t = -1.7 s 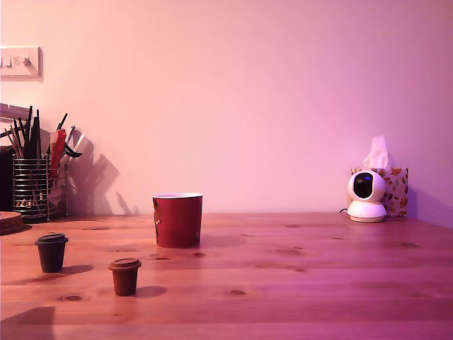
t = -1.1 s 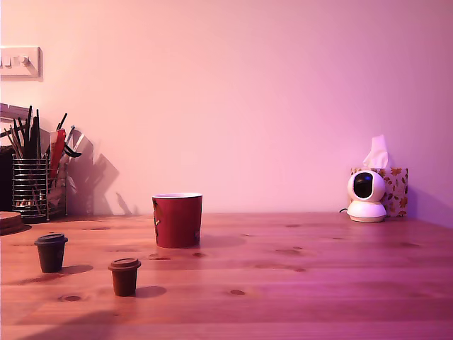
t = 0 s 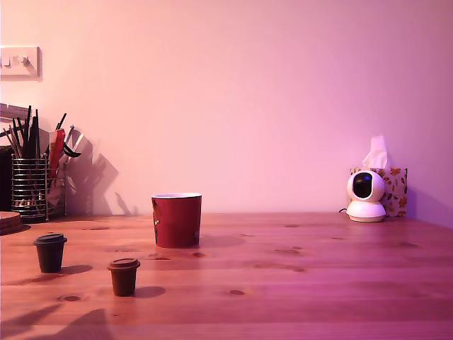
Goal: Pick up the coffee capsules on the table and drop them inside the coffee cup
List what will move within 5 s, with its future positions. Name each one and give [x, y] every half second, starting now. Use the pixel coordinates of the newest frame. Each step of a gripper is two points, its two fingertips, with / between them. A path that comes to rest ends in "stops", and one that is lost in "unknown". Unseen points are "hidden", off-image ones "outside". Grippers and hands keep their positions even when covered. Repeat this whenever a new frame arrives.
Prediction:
gripper: outside outside outside/[18, 205] outside/[34, 240] [21, 260]/[58, 261] [46, 258]/[80, 259] [46, 262]/[77, 264] [55, 263]/[68, 264] [55, 262]/[67, 263] [72, 207]/[83, 204] [102, 179]/[112, 175]

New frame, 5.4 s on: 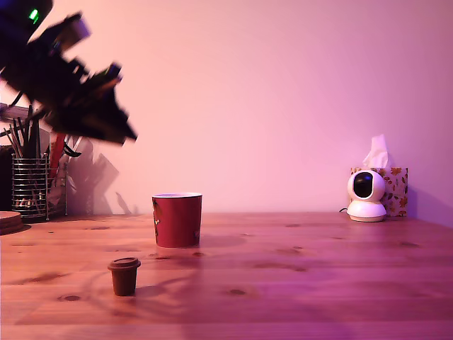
black coffee capsule: [113, 123] [132, 102] [152, 114] [169, 134] [167, 183] [167, 184] hidden hidden hidden hidden hidden
gripper: [125, 142]/[135, 138] [145, 122]/[154, 119] [161, 132]/[170, 129] [175, 150]/[184, 147] [171, 200]/[180, 198] [171, 203]/[180, 201] [170, 198]/[192, 196] [167, 198]/[187, 197] [184, 170]/[185, 170] [192, 141]/[192, 141] [197, 82]/[197, 82]

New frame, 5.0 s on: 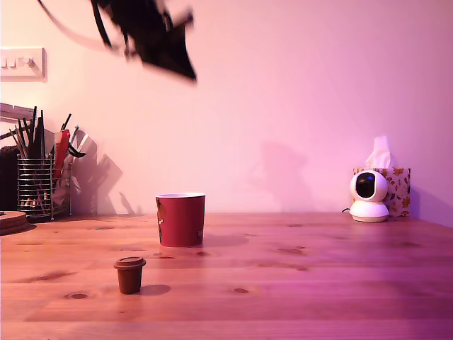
gripper: [197, 82]/[197, 82] [195, 77]/[196, 77] [164, 50]/[165, 49] [140, 81]/[140, 81] [111, 115]/[111, 115] [89, 168]/[89, 168] [59, 232]/[59, 232] [42, 251]/[43, 251] [31, 249]/[57, 245] [38, 252]/[63, 248] [50, 263]/[63, 270]

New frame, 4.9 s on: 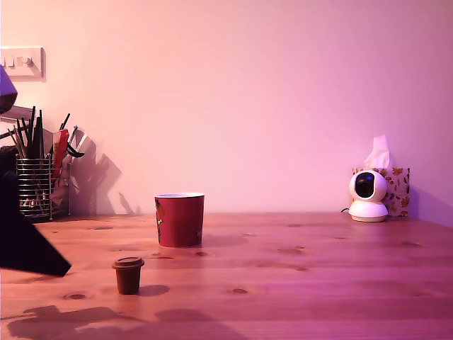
brown coffee capsule: [126, 276] [126, 276] [126, 276] [126, 276] [126, 276] [126, 276] [126, 276] [126, 276] [131, 265] [142, 203] [172, 121]
gripper: [51, 262]/[65, 267] [51, 261]/[64, 268] [71, 227]/[85, 233] [81, 261]/[95, 270] [87, 275]/[101, 286] [102, 279]/[117, 289] [127, 275]/[143, 283] [132, 282]/[143, 290] [138, 280]/[143, 284] [147, 216]/[153, 218] [180, 118]/[186, 118]

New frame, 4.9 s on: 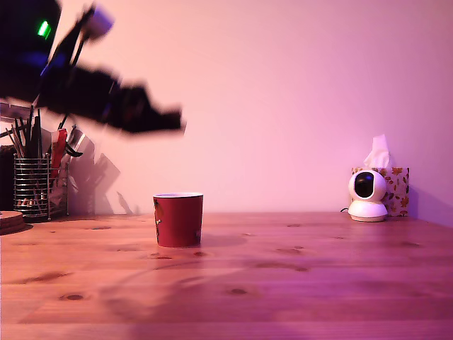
brown coffee capsule: [168, 120] [191, 121] [214, 123] [223, 163] [200, 168] [169, 164] [127, 153] [104, 158] [106, 156] [147, 141] [164, 135]
gripper: [175, 138]/[181, 138] [190, 105]/[196, 104] [223, 132]/[229, 130] [230, 184]/[237, 182] [227, 174]/[235, 173] [183, 169]/[191, 168] [129, 160]/[138, 159] [100, 172]/[110, 170] [103, 169]/[113, 168] [149, 149]/[158, 148] [176, 126]/[185, 124]

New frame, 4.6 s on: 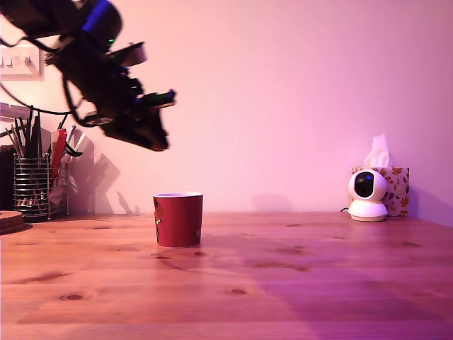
brown coffee capsule: [156, 138] [165, 134] [174, 130] [177, 160] [177, 179] [176, 183] hidden hidden hidden hidden hidden
gripper: [157, 149]/[166, 147] [176, 124]/[185, 122] [175, 139]/[183, 137] [178, 164]/[187, 162] [175, 194]/[184, 193] [174, 195]/[182, 194] [167, 194]/[192, 193] [167, 191]/[193, 191] [175, 170]/[180, 169] [184, 147]/[185, 147] [167, 103]/[167, 103]

